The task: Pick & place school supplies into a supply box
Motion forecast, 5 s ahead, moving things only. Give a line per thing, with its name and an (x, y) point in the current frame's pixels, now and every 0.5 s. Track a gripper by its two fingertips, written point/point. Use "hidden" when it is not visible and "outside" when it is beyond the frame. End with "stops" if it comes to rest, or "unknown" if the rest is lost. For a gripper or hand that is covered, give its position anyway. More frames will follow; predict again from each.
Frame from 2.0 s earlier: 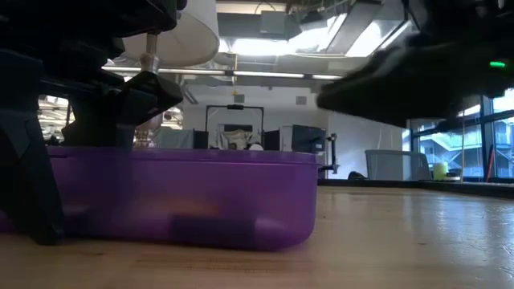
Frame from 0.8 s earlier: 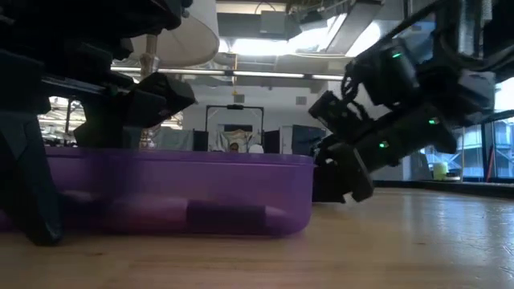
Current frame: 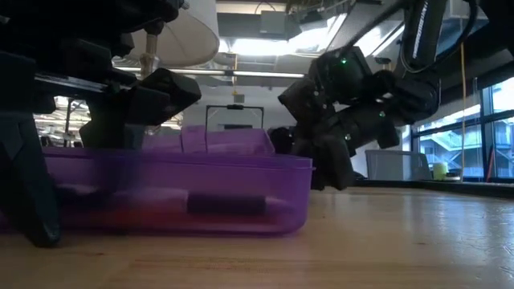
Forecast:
purple plastic supply box: (152, 186) (154, 172) (152, 166) (150, 161) (150, 161) (147, 162) (142, 151) (133, 163) (128, 175) stops
robot's left gripper: (112, 257)/(41, 287) (109, 258)/outside (107, 259)/outside (115, 220)/(49, 239) (119, 216)/(60, 233) (126, 146)/(72, 146) outside outside (69, 24)/(54, 1) (44, 101)/(39, 84) (24, 110)/(19, 93)
robot's right gripper: (244, 175)/(233, 164) (238, 172)/(224, 136) (231, 153)/(219, 102) (230, 152)/(218, 98) (230, 152)/(218, 98) (229, 151)/(218, 97) (220, 112)/(219, 60) (194, 31)/outside outside (142, 33)/(182, 81) (145, 100)/(186, 128)

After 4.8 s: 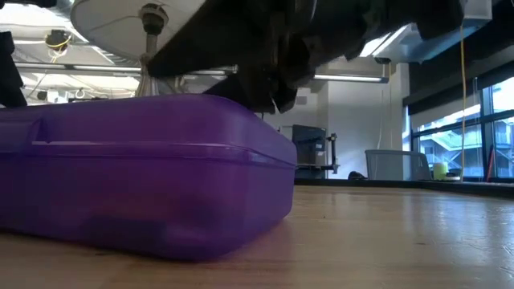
purple plastic supply box: (128, 175) (126, 181) (123, 187) (133, 189) (152, 189) (177, 188) (190, 188) stops
robot's left gripper: (26, 108)/(20, 90) (17, 112)/(14, 95) outside outside outside outside outside outside outside outside outside
robot's right gripper: (149, 60)/(187, 98) (143, 132)/(185, 145) (157, 167)/(178, 148) (188, 205)/(172, 164) (216, 185)/(190, 151) outside/(228, 35) outside/(330, 10) outside/(336, 8) outside (376, 10)/(375, 10) (405, 27)/(404, 28)

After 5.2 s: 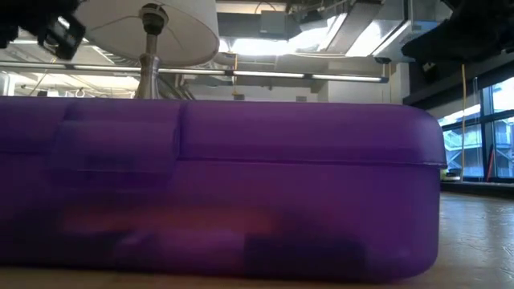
robot's left gripper: outside (89, 73)/(88, 73) (125, 85)/(125, 85) stops
robot's right gripper: (406, 40)/(405, 40) (392, 49)/(392, 49) (391, 51)/(391, 51) (397, 71)/(397, 71) (410, 61)/(410, 61) stops

